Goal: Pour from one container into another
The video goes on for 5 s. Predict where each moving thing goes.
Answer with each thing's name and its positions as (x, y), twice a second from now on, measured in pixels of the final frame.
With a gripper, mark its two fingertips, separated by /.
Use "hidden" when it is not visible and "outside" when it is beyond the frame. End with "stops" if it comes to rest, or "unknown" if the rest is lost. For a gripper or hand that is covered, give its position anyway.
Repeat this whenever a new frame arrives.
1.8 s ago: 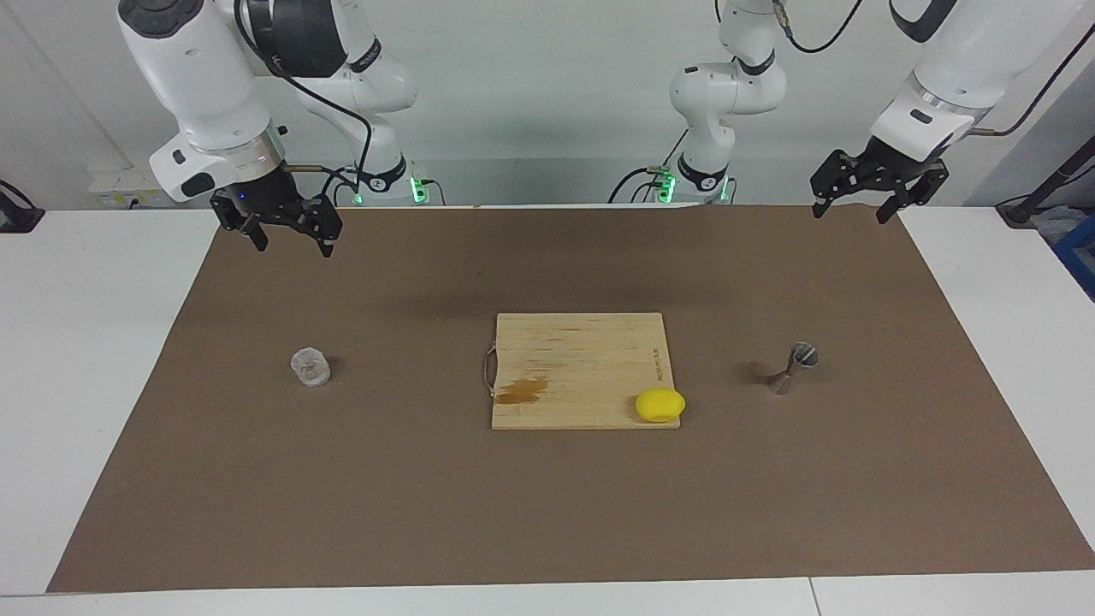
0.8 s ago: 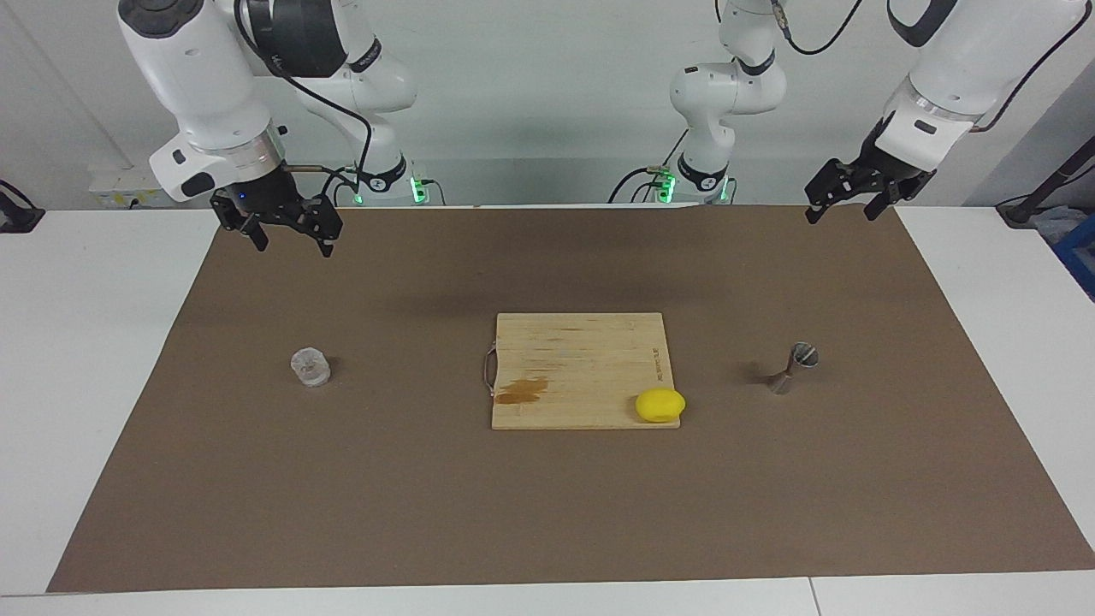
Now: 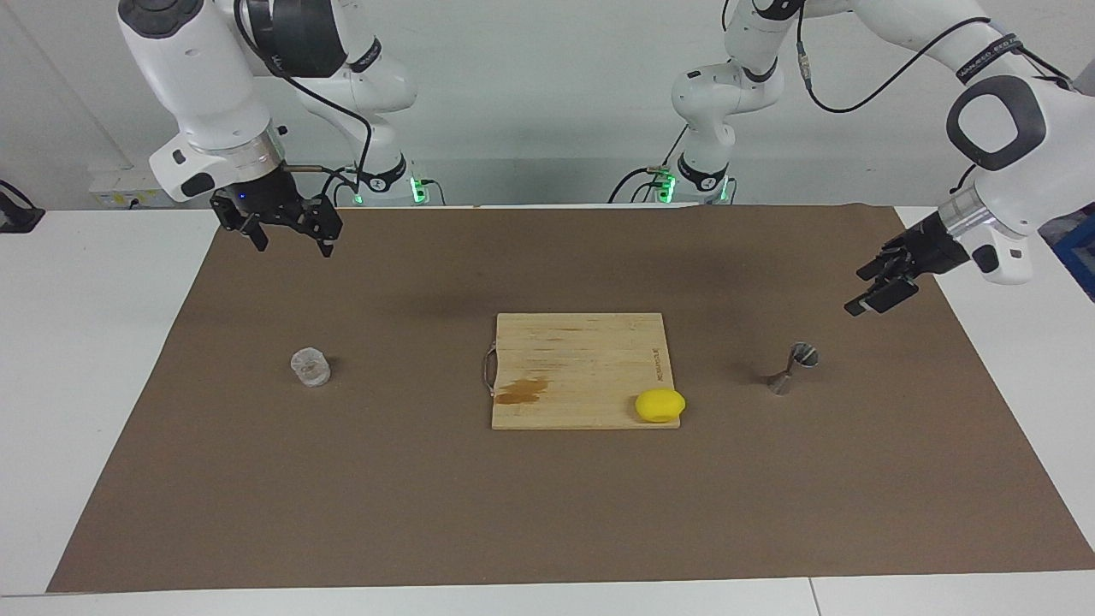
metal jigger: (794, 368) (794, 368) (794, 368) (794, 368) (794, 368) (794, 368) (792, 367) (774, 362) (709, 352) (629, 348) (555, 350)
robot's left gripper: (855, 314)/(860, 280) (850, 328)/(831, 289) (847, 347)/(817, 305) (845, 362)/(811, 321) (828, 370)/(794, 330) (819, 373)/(786, 334) (810, 369)/(787, 343) (793, 361)/(776, 339) (725, 350)/(713, 325) (638, 347)/(628, 321) (563, 351)/(549, 327)
robot's right gripper: (266, 246)/(326, 252) (266, 246)/(326, 252) (266, 246)/(326, 252) (266, 246)/(326, 252) (271, 246)/(325, 255) (284, 246)/(328, 263) (274, 271)/(304, 297) (265, 316)/(281, 349) (268, 343)/(270, 383) (276, 354)/(272, 395) (290, 354)/(289, 394)

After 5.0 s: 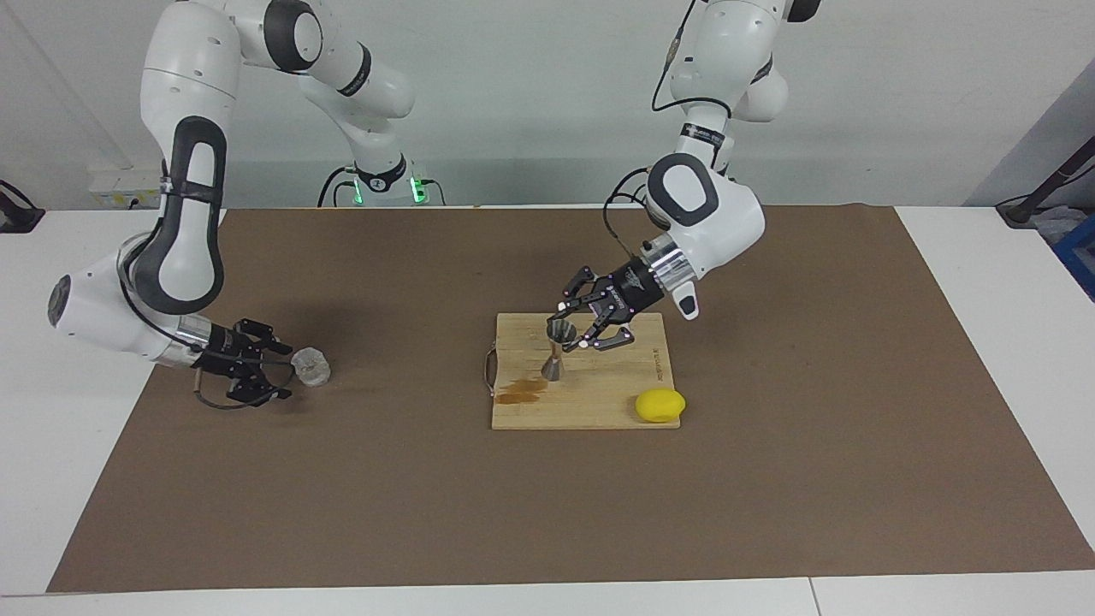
metal jigger: (556, 349) (542, 366) (531, 363) stops
small clear glass: (310, 366) (310, 366) (310, 366) (310, 366) (310, 365) (336, 360) (375, 357) (430, 356) (469, 352) (487, 347) (492, 344)
robot's left gripper: (567, 350)/(553, 326) (547, 369)/(532, 347) (535, 365)/(521, 343) (527, 361)/(513, 340) (533, 366)/(511, 332) (534, 344)/(507, 302) (582, 336)/(566, 291) (697, 336)/(693, 295) (799, 327)/(812, 301) (827, 290)/(874, 281) (815, 228)/(872, 228)
robot's right gripper: (289, 354)/(288, 394) (305, 352)/(305, 392) (315, 350)/(315, 390) (318, 353)/(318, 388) (320, 362)/(318, 384) (327, 360)/(324, 383) (382, 354)/(381, 379) (431, 355)/(429, 380) (464, 353)/(463, 378) (478, 349)/(479, 373) (488, 341)/(491, 365)

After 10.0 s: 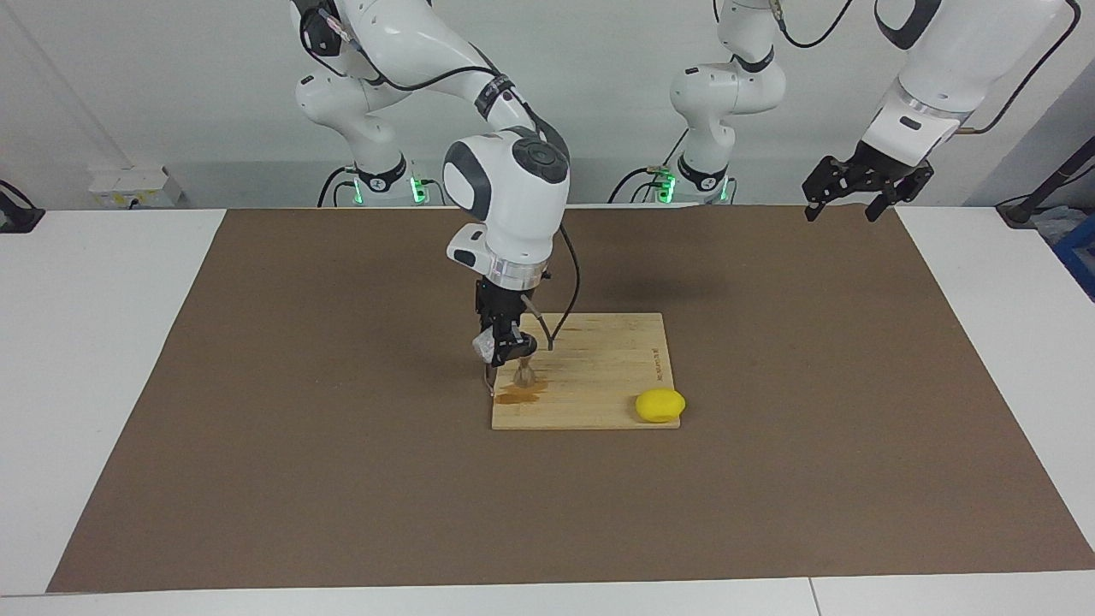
small clear glass: (493, 344) (493, 344) (494, 344) (490, 347) (456, 364) (417, 368) (381, 367) (353, 366) (330, 366) (321, 367) (320, 368)
robot's right gripper: (486, 342)/(496, 364) (486, 342)/(496, 364) (488, 341)/(497, 363) (484, 345)/(490, 369) (456, 362)/(460, 386) (418, 371)/(420, 394) (386, 368)/(387, 389) (357, 366)/(357, 386) (337, 366)/(336, 386) (322, 356)/(319, 391) (296, 323)/(309, 355)

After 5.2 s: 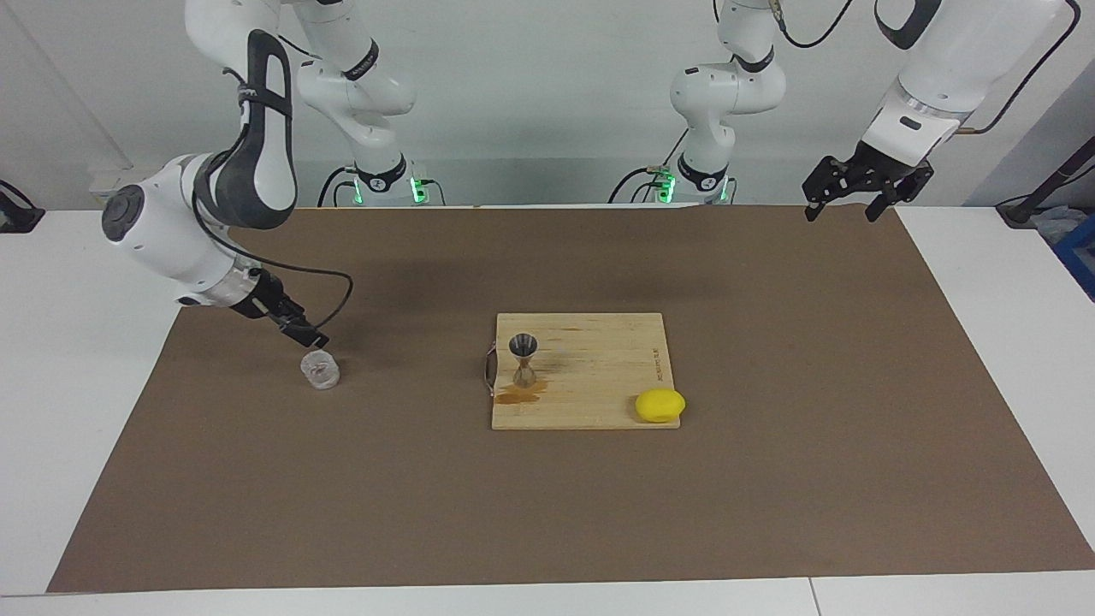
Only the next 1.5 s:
robot's right gripper: (301, 315)/(324, 342) (307, 293)/(350, 309) (258, 248)/(312, 262) (242, 232)/(301, 244)

